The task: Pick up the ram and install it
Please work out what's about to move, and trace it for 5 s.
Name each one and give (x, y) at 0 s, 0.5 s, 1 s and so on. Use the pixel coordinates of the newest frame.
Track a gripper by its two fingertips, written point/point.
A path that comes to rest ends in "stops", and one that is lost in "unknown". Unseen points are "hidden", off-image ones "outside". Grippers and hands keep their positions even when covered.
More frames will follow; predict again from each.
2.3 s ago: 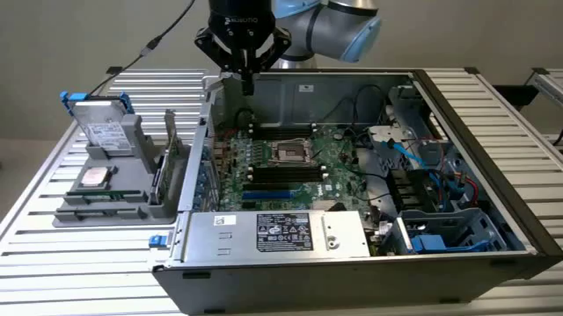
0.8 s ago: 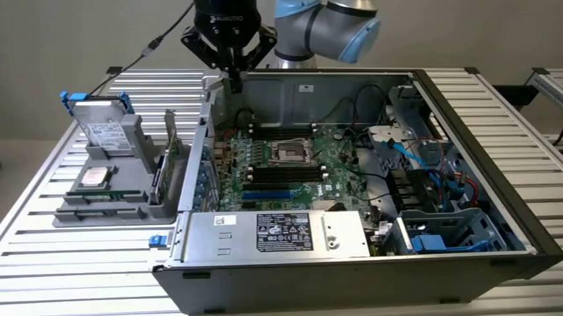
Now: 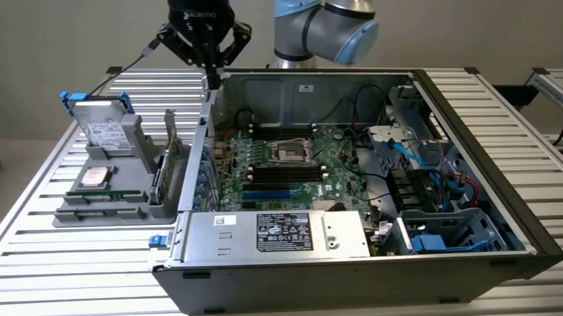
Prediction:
gripper: (215, 85)/(215, 85) (201, 85)/(201, 85) (187, 85)/(187, 85) (172, 85)/(172, 85) (158, 85)/(158, 85) (143, 85)/(143, 85) (129, 86)/(129, 86) (115, 85)/(114, 85) (101, 85)/(101, 85) (93, 86)/(93, 86) (93, 86)/(93, 86)

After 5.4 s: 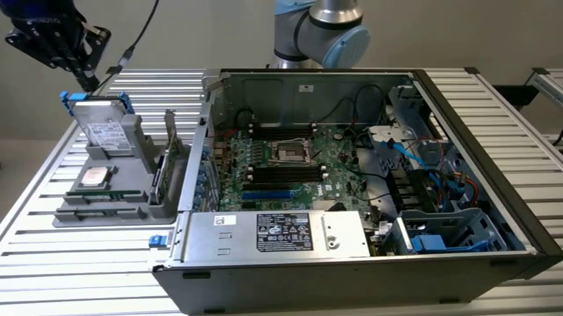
gripper: (92, 86)/(91, 86) (90, 87)/(90, 87) (88, 88)/(88, 88) (83, 91)/(83, 91) (78, 97)/(78, 97) (72, 101)/(72, 101) (70, 103)/(70, 103) (67, 105)/(67, 105) stops

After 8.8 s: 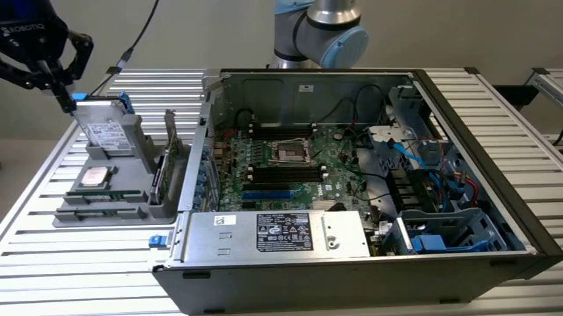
gripper: (70, 108)/(70, 108) (71, 108)/(71, 108) (72, 107)/(72, 107) (74, 107)/(73, 107) (75, 107)/(75, 107) (76, 107)/(76, 107) (77, 106)/(77, 106) (78, 106)/(78, 106) (80, 105)/(80, 105) (83, 102)/(83, 102) (85, 98)/(85, 98)

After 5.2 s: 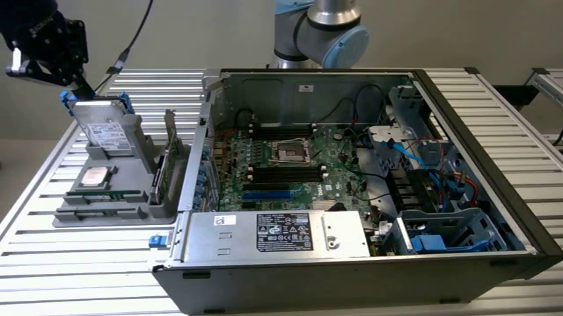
gripper: (86, 96)/(86, 96) (85, 94)/(85, 94) (82, 94)/(82, 94) (80, 94)/(80, 94) (77, 94)/(77, 94) (76, 93)/(76, 93) (76, 93)/(76, 93) (74, 93)/(74, 93) (70, 95)/(70, 95) (66, 99)/(66, 99) (62, 103)/(62, 104)

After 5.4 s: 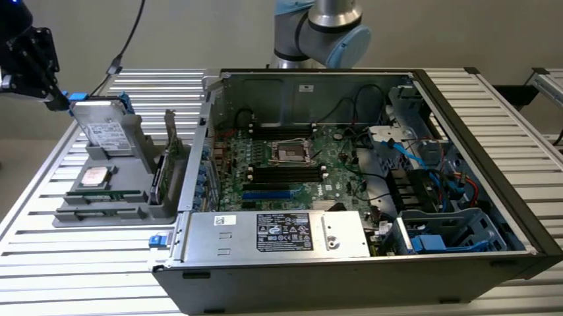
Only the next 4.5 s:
gripper: (60, 107)/(60, 107) (59, 107)/(59, 107) (61, 102)/(56, 113) (62, 102)/(55, 118) (64, 107)/(57, 123) (66, 111)/(59, 127) (66, 115)/(60, 132) (66, 119)/(59, 136) (63, 123)/(56, 139) (62, 128)/(53, 144)

